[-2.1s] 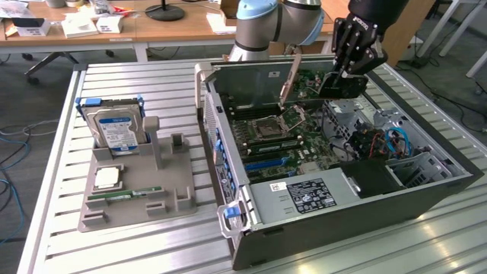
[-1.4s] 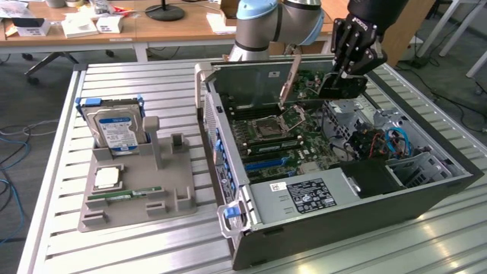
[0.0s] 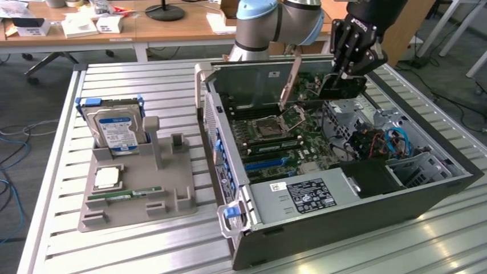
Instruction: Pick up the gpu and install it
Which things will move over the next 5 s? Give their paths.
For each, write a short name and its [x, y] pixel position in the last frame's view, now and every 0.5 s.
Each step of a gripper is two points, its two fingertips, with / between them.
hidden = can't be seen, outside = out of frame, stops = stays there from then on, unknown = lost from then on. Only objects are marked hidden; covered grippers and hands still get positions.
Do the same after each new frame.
green graphics card with black cooler: [323, 84] [323, 85] [322, 86] [322, 88] [321, 90] [320, 92] [319, 94] [318, 96] [317, 99] stops
gripper: [333, 80]/[337, 85] [333, 80]/[337, 85] [332, 80]/[336, 86] [331, 82]/[335, 88] [330, 85]/[334, 91] [329, 88]/[332, 93] [328, 89]/[332, 95] [327, 92]/[331, 97] [326, 94]/[329, 100] stops

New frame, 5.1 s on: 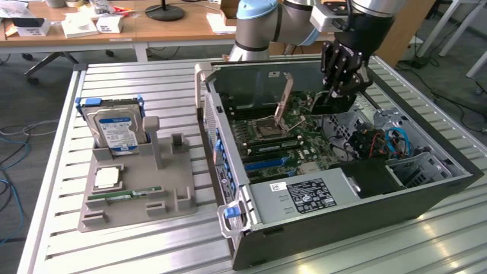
green graphics card with black cooler: [316, 101] [312, 102] [309, 102] [306, 102] [303, 101] [302, 101] [302, 102] [300, 105] [299, 107] stops
gripper: [324, 96]/[328, 102] [321, 97]/[324, 102] [317, 97]/[321, 103] [314, 98]/[318, 103] [311, 98]/[315, 103] [311, 98]/[314, 103] [311, 99]/[314, 105] [310, 102]/[313, 107] stops

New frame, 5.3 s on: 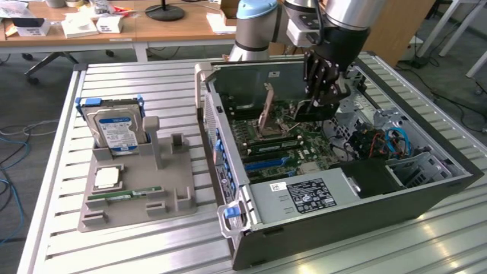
green graphics card with black cooler: [298, 110] [297, 111] [296, 112] [295, 113] [295, 115] [296, 116] [296, 117] [296, 119] stops
gripper: [308, 105]/[311, 110] [306, 106]/[309, 111] [305, 107]/[308, 112] [304, 108]/[307, 114] [303, 110]/[306, 115] [303, 110]/[306, 115] [304, 112]/[307, 117] [305, 114]/[308, 120] stops

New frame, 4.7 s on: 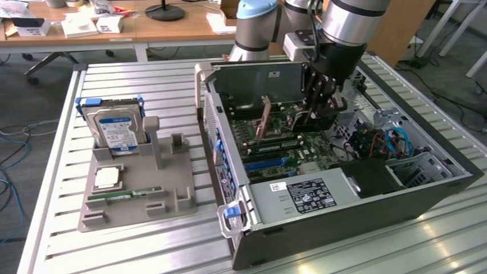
green graphics card with black cooler: [296, 120] [295, 123] [293, 124] [290, 126] [289, 127] [289, 128] [288, 129] [288, 130] stops
gripper: [305, 116]/[308, 121] [304, 118]/[307, 124] [303, 120]/[306, 126] [300, 121]/[303, 127] [300, 121]/[302, 127] [299, 122]/[302, 128] [298, 124]/[301, 130] [298, 125]/[301, 131] [298, 126]/[300, 132] stops

